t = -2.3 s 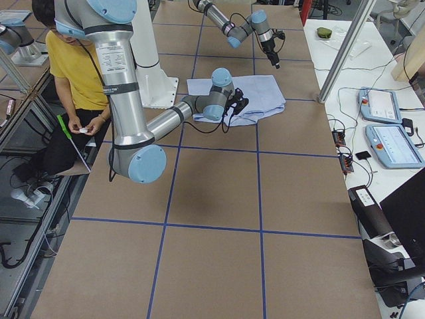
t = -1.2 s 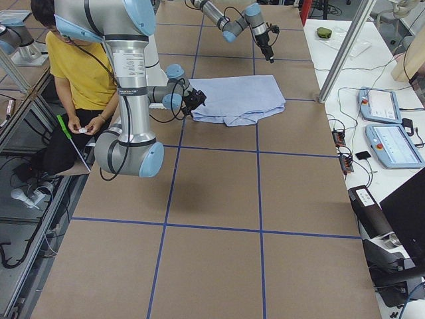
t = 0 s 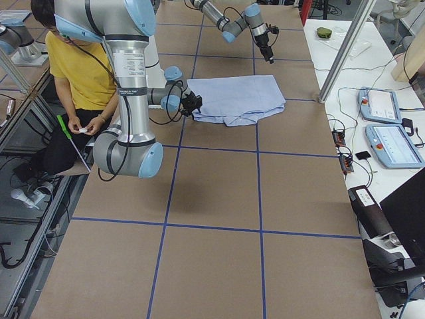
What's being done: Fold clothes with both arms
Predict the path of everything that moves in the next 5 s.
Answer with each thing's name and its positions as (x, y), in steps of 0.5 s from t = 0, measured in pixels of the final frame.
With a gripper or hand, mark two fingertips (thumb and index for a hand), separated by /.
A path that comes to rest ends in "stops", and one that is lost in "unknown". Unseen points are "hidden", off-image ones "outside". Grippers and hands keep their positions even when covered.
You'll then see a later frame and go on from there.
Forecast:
hand on the right: (86, 128)/(86, 134) (85, 128)/(85, 133) (85, 128)/(85, 133) (85, 128)/(85, 133) (85, 128)/(85, 134) (85, 128)/(85, 133) (86, 127)/(85, 133) (86, 127)/(85, 133) (85, 127)/(85, 132) (82, 103)/(81, 106) (78, 61)/(73, 63)
robot's left gripper: (268, 62)/(272, 64) (266, 61)/(270, 63) (245, 61)/(249, 62) (210, 66)/(214, 66) (194, 73)/(199, 74) (190, 76)/(194, 77) (188, 77)/(191, 78) (187, 78)/(189, 79) (187, 77)/(187, 77) (201, 64)/(201, 64) (231, 56)/(231, 56)
robot's right gripper: (200, 113)/(194, 117) (196, 113)/(196, 113) (190, 110)/(190, 110) (188, 109)/(188, 110) (188, 108)/(188, 108) (188, 108)/(188, 108) (188, 108)/(188, 108) (188, 108)/(188, 108) (189, 103)/(189, 103) (204, 91)/(204, 91) (230, 88)/(230, 89)

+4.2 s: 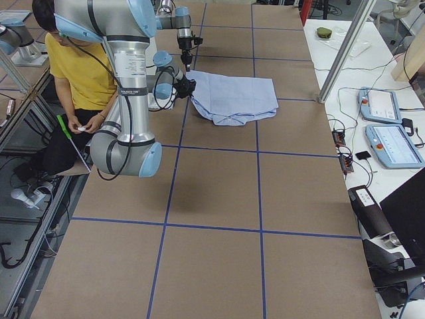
light blue shirt: (232, 98) (240, 99) (247, 100) (252, 100) (255, 100) stops
hand on the right: (84, 127)/(85, 132) (80, 85)/(77, 88) (76, 44)/(70, 45) (77, 41)/(70, 43) (79, 41)/(72, 43) (82, 42)/(74, 43) (83, 42)/(76, 44) (85, 41)/(78, 44) outside outside outside
robot's left gripper: (189, 72)/(189, 72) (213, 58)/(213, 58) (242, 57)/(242, 57) (256, 62)/(256, 62) (265, 69)/(265, 69) (270, 70)/(271, 70) (270, 66)/(277, 66) (268, 58)/(270, 60) (270, 30)/(267, 35) (266, 3)/(261, 8) outside
robot's right gripper: (193, 97)/(193, 97) (215, 87)/(215, 88) (240, 90)/(240, 90) (263, 93)/(263, 94) (277, 100)/(276, 101) (282, 101)/(280, 102) (294, 95)/(284, 103) (298, 111)/(290, 123) (304, 150)/(303, 167) (298, 185)/(302, 207) (280, 190)/(283, 213)

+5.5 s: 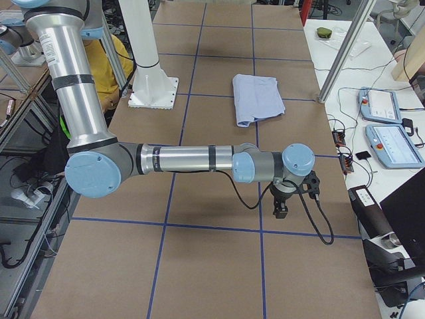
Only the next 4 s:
robot's right gripper: (272, 189)/(276, 212) (259, 181)/(262, 203) (253, 183)/(256, 205) (252, 184)/(255, 206) (251, 181)/(254, 203) (251, 179)/(254, 201) stops

